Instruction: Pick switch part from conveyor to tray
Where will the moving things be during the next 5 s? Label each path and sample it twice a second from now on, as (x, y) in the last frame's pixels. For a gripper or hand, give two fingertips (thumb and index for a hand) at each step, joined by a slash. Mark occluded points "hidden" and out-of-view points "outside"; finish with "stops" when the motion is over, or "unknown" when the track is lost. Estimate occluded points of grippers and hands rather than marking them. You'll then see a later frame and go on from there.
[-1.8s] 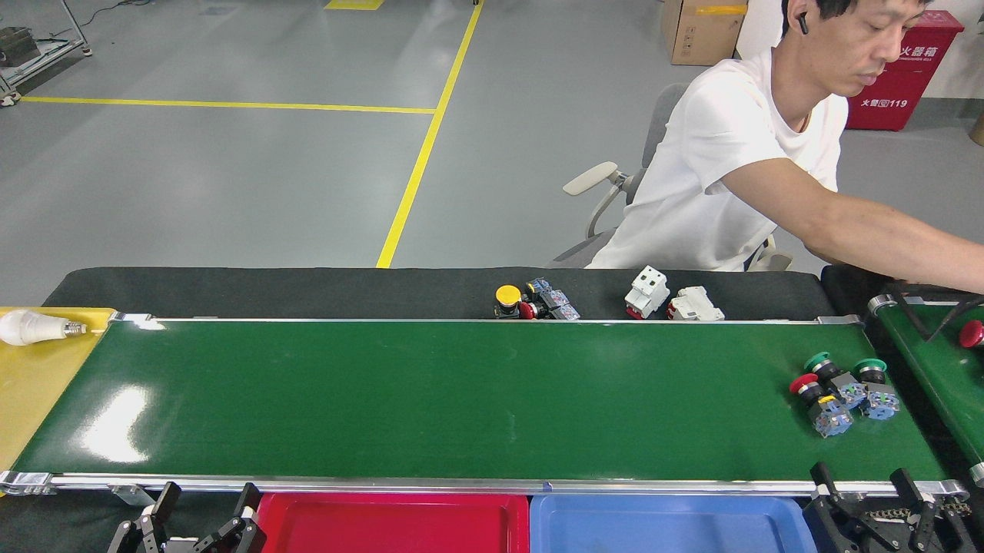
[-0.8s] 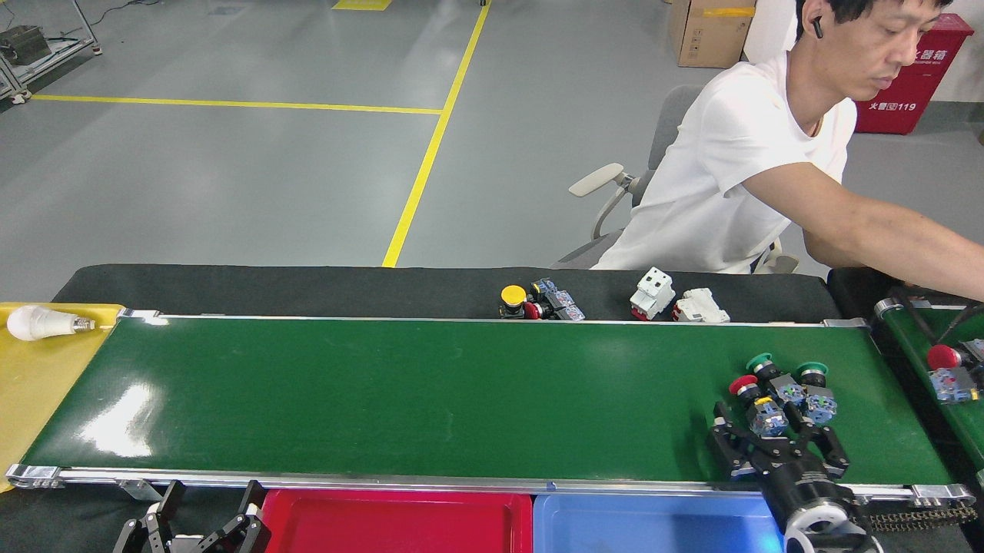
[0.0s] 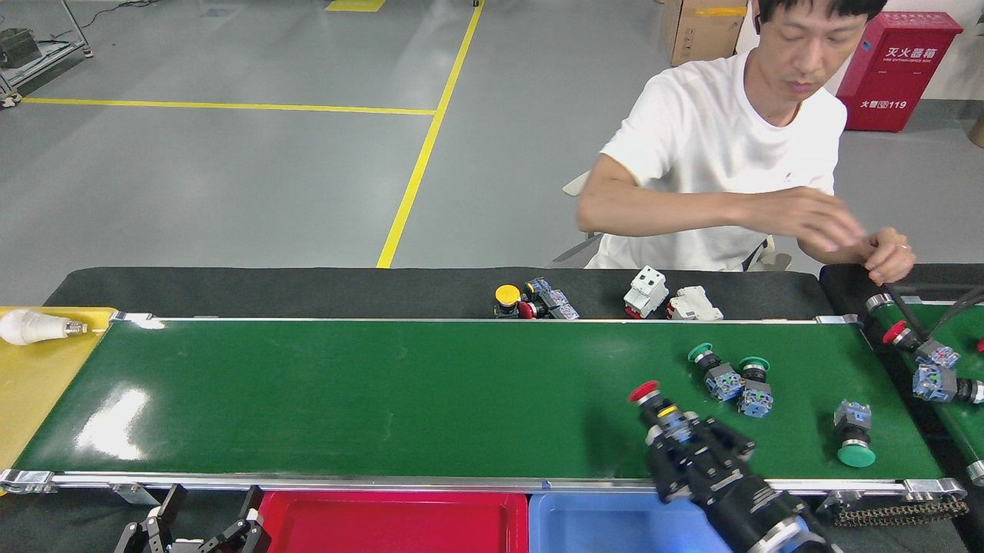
red push-button switch: (660, 415) (517, 500) (495, 507) (501, 508) (425, 540) (404, 548) stops
green push-button switch: (713, 372) (689, 373) (656, 373) (619, 372) (584, 372) (550, 370) (515, 370) (482, 369) (448, 367) (413, 368) (392, 370)
green push-button switch: (755, 387) (729, 390) (694, 390) (657, 389) (621, 387) (587, 386) (551, 386) (516, 384) (486, 380) (470, 372) (450, 365)
green push-button switch: (853, 433) (825, 437) (789, 437) (749, 435) (711, 433) (674, 433) (635, 432) (600, 429) (565, 432) (522, 472) (470, 548)
green push-button switch: (949, 387) (861, 393) (804, 397) (766, 395) (730, 395) (695, 394) (659, 393) (623, 392) (586, 390) (547, 389) (516, 389)
red push-button switch: (921, 344) (866, 363) (831, 367) (794, 366) (759, 364) (727, 364) (691, 364) (656, 363) (620, 360) (582, 358) (551, 358)
red push-button switch: (981, 346) (973, 351) (962, 359) (955, 369) (904, 388) (863, 393) (825, 392) (788, 391) (750, 389) (710, 386) (679, 386)
red push-button switch: hidden hidden hidden hidden (961, 383) (911, 403) (866, 406) (828, 405) (790, 403) (749, 399) (716, 398)
red push-button switch: hidden hidden hidden hidden hidden (972, 381) (895, 380) (841, 379) (799, 377) (760, 373) (728, 374)
yellow push-button switch: (507, 301) (514, 301) (514, 301) (514, 301) (514, 301) (515, 301) (498, 279) (568, 236) (641, 198) hidden (960, 381)
yellow push-button switch: (541, 292) (549, 293) (549, 293) (547, 293) (547, 293) (547, 292) (550, 286) (614, 260) (676, 237) hidden (974, 315)
red push-button switch: (546, 310) (553, 310) (554, 310) (552, 310) (552, 310) (552, 310) (556, 309) (621, 264) (684, 220) hidden (964, 351)
green push-button switch: (552, 301) (558, 301) (558, 301) (557, 301) (557, 301) (554, 300) (543, 294) (613, 243) (686, 195) hidden hidden
white circuit breaker: (693, 306) (712, 298) (730, 284) hidden hidden hidden hidden hidden (951, 381) (899, 385) (856, 396)
hand on the left: (832, 249)/(864, 237) (654, 265)/(646, 280) (643, 271)/(638, 286) (644, 276)/(640, 292) (570, 264)/(543, 270) (537, 281)/(504, 298) (512, 273)/(487, 283) (573, 238)/(574, 254) (715, 214)/(735, 245) (966, 248)/(971, 294) (852, 281)/(866, 299)
hand on the right: (870, 266)/(875, 278) (718, 266)/(732, 284) (718, 261)/(730, 283) outside (676, 249)/(680, 264) (571, 278)/(564, 304) (557, 275)/(550, 307) (625, 226)/(616, 266) (752, 197)/(745, 236) (963, 256)/(981, 266) (892, 263)/(922, 262)
robot's left gripper: (187, 488)/(259, 491) (189, 492)/(260, 493) (188, 492)/(260, 493) (189, 493)/(261, 494) (189, 493)/(262, 494) (189, 493)/(261, 494) (255, 459)/(321, 475) (376, 405)/(432, 432) (403, 379)/(456, 403) (399, 357)/(451, 377) (413, 358)/(415, 358)
robot's right gripper: (669, 404)/(661, 407) (510, 504)/outside (515, 484)/(476, 538) (519, 477)/(479, 532) (522, 466)/(483, 516) (711, 439)/(647, 446) (732, 495)/(668, 495) (624, 429)/(565, 435) (570, 415)/(563, 416) (520, 474)/(508, 485) (516, 493)/(474, 547)

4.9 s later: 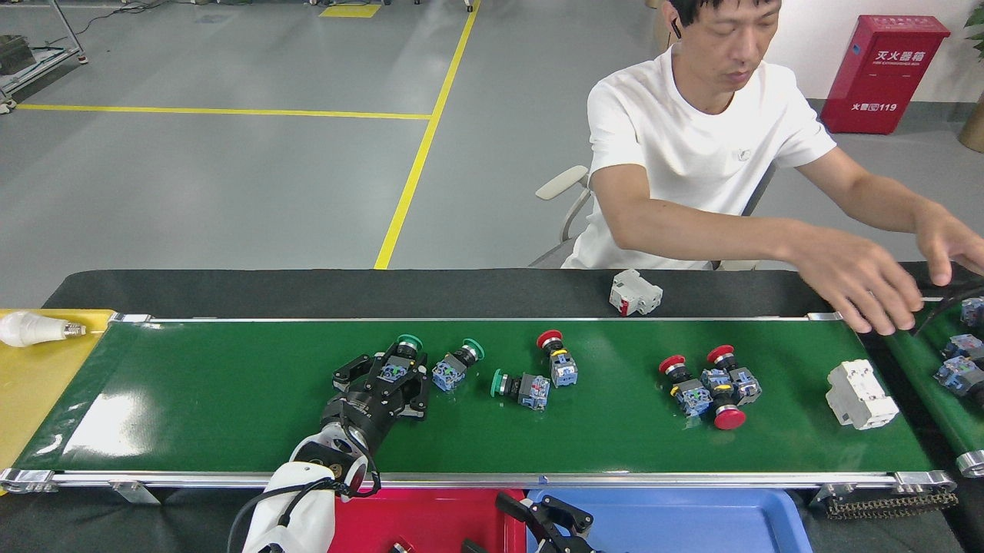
green push-button switch: (398, 364) (358, 439) (326, 531) (326, 541) stops
green push-button switch: (457, 366) (428, 364) (399, 364) (367, 363) (336, 360) (314, 357) (301, 365) (321, 483) (338, 518) stops
green push-button switch: (521, 389) (493, 389) (462, 390) (429, 388) (396, 386) (379, 381) (354, 379) (324, 377) (298, 374) (265, 373) (230, 373)
red push-button switch: (557, 358) (531, 359) (503, 359) (471, 359) (439, 357) (409, 354) (379, 355) (350, 352) (324, 350) (293, 350) (259, 350)
red push-button switch: (684, 386) (658, 388) (628, 390) (594, 387) (560, 379) (527, 378) (495, 377) (464, 376) (437, 375) (403, 374) (369, 373)
red push-button switch: (723, 398) (694, 401) (665, 404) (632, 400) (604, 392) (579, 384) (553, 423) (480, 520) hidden hidden hidden
red push-button switch: (733, 373) (709, 377) (680, 379) (647, 377) (615, 371) (595, 366) (564, 403) (502, 490) (496, 534) stops
yellow push-button switch: (962, 378) (933, 404) (886, 428) (848, 427) (810, 425) (775, 423) (742, 422) (709, 424) (679, 425) (642, 423) (604, 420)
yellow push-button switch: (975, 313) (973, 339) (960, 377) (918, 392) (864, 403) (827, 404) (795, 404) (763, 405) (734, 407) (697, 406) (659, 402)
red push-button switch: (966, 350) (949, 365) (913, 389) (869, 400) (832, 398) (796, 397) (764, 396) (733, 398) (704, 399) (669, 398) (632, 394)
green push-button switch: hidden hidden (969, 338) (964, 353) (958, 367) (896, 381) (856, 385) (827, 388) (801, 390) (765, 389) (728, 385)
white circuit breaker: (861, 395) (836, 400) (807, 404) (770, 403) (731, 401) (695, 400) (661, 399) (628, 399) (597, 399) (560, 398) (524, 395)
white circuit breaker: (635, 292) (635, 293) (685, 280) (767, 257) hidden (981, 384) (969, 388) (940, 401) (902, 412) (874, 425) (835, 424)
hand on the left: (907, 289)/(919, 306) (701, 269)/(710, 289) (615, 272)/(618, 293) (615, 273)/(623, 296) (617, 271)/(625, 295) (618, 270)/(626, 295) (620, 269)/(628, 294) (632, 274)/(641, 292) (651, 271)/(657, 283) outside outside
hand on the right: (941, 281)/(981, 273) (740, 249)/(747, 267) (681, 255)/(694, 285) (746, 229)/(776, 258) outside (687, 117)/(684, 124) (655, 113)/(659, 111) (648, 123)/(660, 116) (667, 142)/(680, 135) outside outside
robot's left gripper: (412, 354)/(414, 355) (357, 423)/(361, 425) (277, 507)/(341, 533) (248, 438)/(316, 451) (282, 375)/(342, 380) (302, 350)/(345, 354) (315, 352)/(317, 352) (317, 482)/(328, 487) (273, 497)/(338, 521) (182, 466)/(251, 463) (208, 386)/(271, 380)
robot's right gripper: (511, 495)/(469, 550) (628, 410)/(574, 427) (780, 480)/(710, 472) (699, 425)/(636, 426) (650, 397)/(591, 398) (608, 368)/(581, 369) (579, 387)/(550, 394) (524, 493)/(487, 550) (548, 465)/(507, 513) (735, 392)/(674, 398) (788, 489)/(718, 488)

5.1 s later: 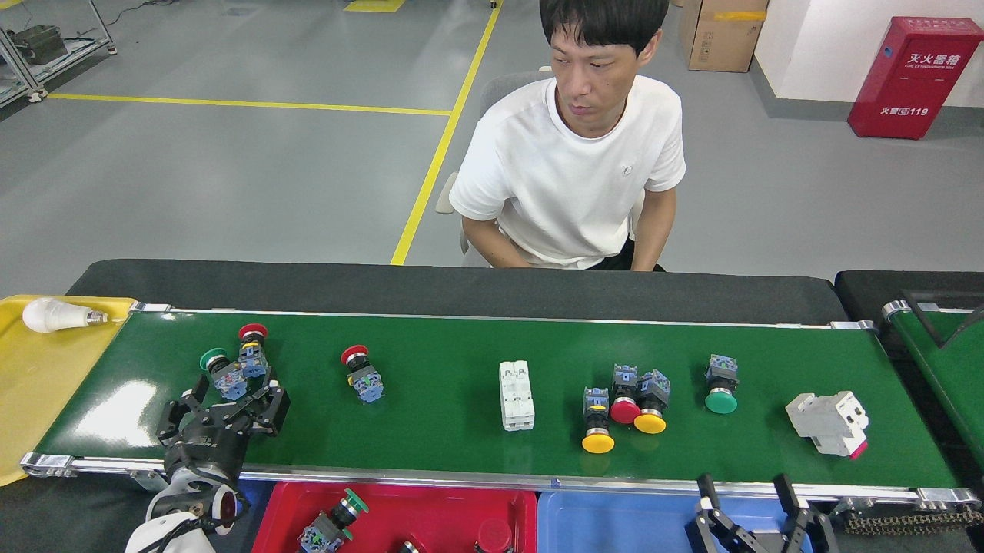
green push-button switch: (334, 522) (329, 522) (331, 522) (334, 521) (347, 527) (370, 540) stops
green push-button switch: (223, 373) (204, 360) (213, 373) (259, 442) (329, 525) (330, 543) stops
red push-button switch: (252, 350) (230, 346) (242, 358) (292, 428) (364, 507) (349, 502) (320, 499) stops
red push-button switch: (363, 373) (323, 375) (297, 381) (278, 395) (248, 395) (219, 392) (183, 392) (148, 394) (111, 396) (78, 393) (41, 403)
yellow push-button switch: (597, 419) (553, 416) (514, 411) (483, 411) (450, 411) (419, 410) (381, 408) (343, 407) (305, 408) (272, 407) (240, 406)
yellow push-button switch: (652, 401) (608, 398) (576, 393) (548, 436) (520, 530) hidden hidden hidden hidden hidden hidden
red push-button switch: (624, 393) (582, 390) (549, 373) (512, 422) (456, 521) (423, 512) (420, 512) stops
green push-button switch: (721, 384) (679, 381) (645, 379) (616, 380) (586, 381) (556, 380) (518, 379) (481, 378) (445, 376) (411, 376) (382, 375)
white circuit breaker: (517, 395) (473, 393) (437, 391) (407, 390) (374, 390) (343, 388) (304, 387) (263, 387) (212, 386) (246, 411) (432, 493)
white circuit breaker: (827, 422) (780, 417) (744, 416) (714, 419) (681, 421) (648, 421) (607, 418) (567, 416) (528, 415) (491, 414) (459, 413)
robot's left gripper: (214, 375)/(276, 370) (206, 355)/(253, 348) (232, 347)/(238, 346) (260, 438)/(268, 439) (344, 509)/(389, 543) (250, 479)/(315, 492) (187, 454)/(255, 458) (224, 395)/(288, 396) (225, 380)/(229, 380) (255, 409)/(258, 410) (444, 487)/(448, 492)
robot's right gripper: (770, 467)/(702, 468) (641, 409)/(581, 418) (583, 387)/(571, 390) (565, 417)/(551, 423) (537, 521)/outside (580, 464)/(529, 508) (752, 419)/(686, 420) (803, 485)/(732, 480) stops

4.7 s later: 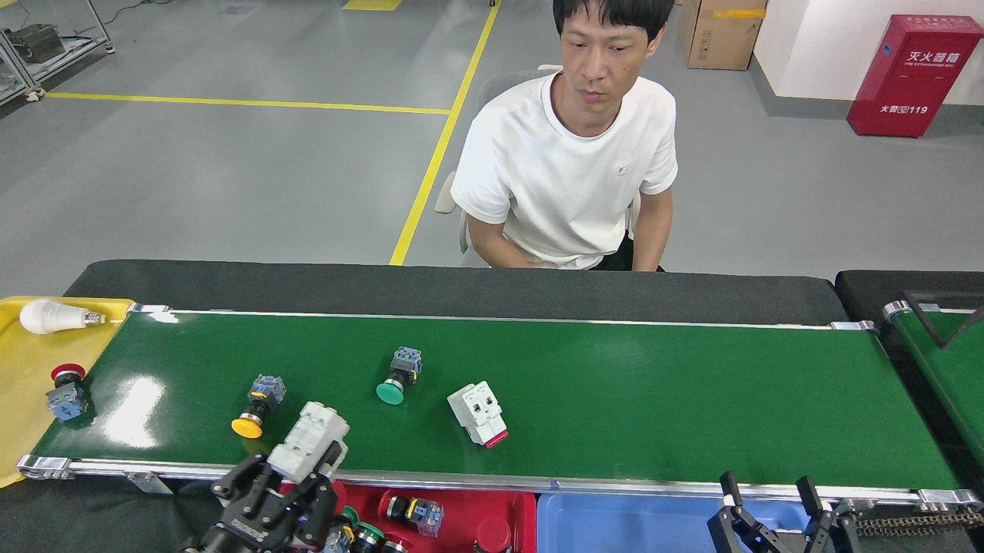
red push-button switch: (392, 547) (392, 547) (391, 547) (391, 547) (391, 547) (377, 550) (370, 550) (374, 550) (380, 550) hidden hidden
green push-button switch: (332, 531) (332, 531) (331, 533) (331, 533) (331, 533) (315, 539) (308, 542) (313, 541) (319, 539) stops
green push-button switch: (363, 542) (363, 542) (361, 542) (361, 542) (361, 542) (346, 547) (340, 548) (344, 547) (350, 545) (354, 545) hidden
green push-button switch: (327, 544) (327, 544) (326, 544) (326, 544) (326, 544) (312, 548) (306, 550) (310, 548) stops
red push-button switch: (314, 501) (314, 501) (312, 502) (312, 502) (312, 502) (294, 513) (286, 517) (292, 514) (299, 511) (305, 507) (298, 511)
red push-button switch: (68, 393) (18, 411) (12, 412) (14, 410) (14, 410) (2, 428) hidden hidden hidden hidden hidden
red push-button switch: (492, 538) (492, 538) (490, 536) (492, 531) (492, 531) (477, 533) (469, 533) (474, 533) stops
yellow push-button switch: (258, 406) (223, 406) (185, 407) (152, 406) (118, 404) (52, 422) (12, 430) (2, 434) (9, 430) (19, 422) (22, 419)
red push-button switch: (414, 513) (414, 513) (411, 515) (412, 513) (412, 513) (395, 519) (388, 522) (393, 521) stops
green push-button switch: (400, 375) (366, 375) (328, 375) (297, 373) (263, 373) (205, 385) (173, 388) (189, 407) (295, 488) (366, 530) (363, 537)
white circuit breaker: (309, 442) (539, 537) hidden (615, 548) (615, 548) (603, 547) (596, 546) (602, 547) stops
white circuit breaker: (478, 413) (442, 413) (401, 413) (366, 412) (328, 410) (270, 419) (223, 426) (241, 413) (237, 414) (209, 411) (166, 416)
robot's left gripper: (334, 443)/(338, 445) (552, 546)/outside outside (386, 438)/(440, 481) (182, 448)/(248, 454) (169, 395)/(232, 394) (171, 382)/(172, 382) (194, 402)/(195, 402) (319, 482)/(321, 484) (304, 499)/(355, 548) (123, 454)/(194, 455)
robot's right gripper: (802, 481)/(730, 477) (803, 481)/(731, 477) (799, 481)/(727, 478) (797, 486)/(726, 481) (796, 485)/(725, 480) (824, 496)/(754, 485) (847, 504)/(777, 491) (848, 504)/(778, 491) (851, 509)/(781, 497) (861, 511)/(790, 497) (860, 507)/(790, 493)

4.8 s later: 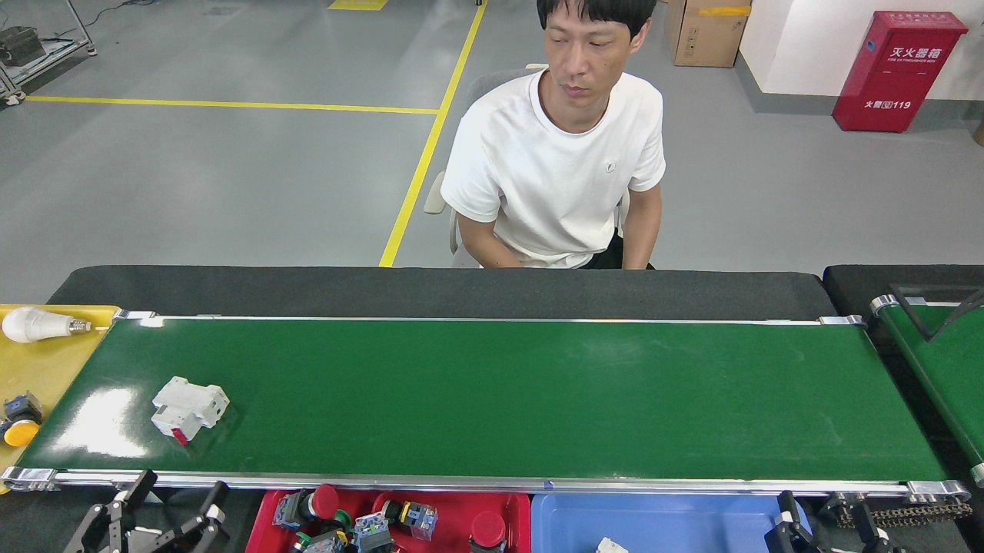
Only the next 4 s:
green push-button switch: (327, 535) (309, 542) (295, 547) (303, 544) (313, 540) (320, 538) stops
green push-button switch: (321, 547) (306, 550) hidden (301, 551) (310, 550) stops
red push-button switch: (306, 507) (285, 518) (269, 527) (278, 522) (292, 514) (300, 508) stops
red push-button switch: hidden hidden hidden hidden hidden hidden hidden (360, 305) (553, 307)
red push-button switch: (487, 533) (469, 535) (455, 535) (463, 535) (474, 534) (481, 533) stops
yellow push-button switch: (22, 419) hidden hidden hidden hidden (8, 428) (101, 379) (373, 292) (583, 301)
red push-button switch: (407, 518) (389, 524) (374, 528) (383, 525) (394, 522) (401, 519) stops
green push-button switch: (371, 535) (352, 541) (337, 544) (346, 542) (357, 537) (365, 535) stops
white circuit breaker: (612, 548) (596, 547) (583, 544) (592, 545) (602, 546) (609, 547) stops
white circuit breaker: (189, 409) (127, 427) (60, 426) (138, 430) (366, 487) (545, 532) (612, 548) hidden hidden
hand on the left: outside outside outside outside outside (29, 384)/(1, 380) (115, 373)/(96, 385) (374, 271)/(366, 315) (572, 281)/(573, 298)
robot's left gripper: (167, 479)/(233, 494) (78, 448)/(151, 439) (59, 422)/(83, 417) (141, 414)/(148, 415) (397, 491)/(401, 498) outside (619, 551)/outside (413, 428)/(466, 479) (182, 473)/(251, 485)
robot's right gripper: (860, 510)/(789, 497) (859, 495)/(791, 479) (835, 493)/(775, 483) (833, 492)/(774, 483) (841, 474)/(780, 465) (823, 435)/(760, 432) (817, 434)/(754, 434) (828, 466)/(761, 468) (866, 487)/(796, 479)

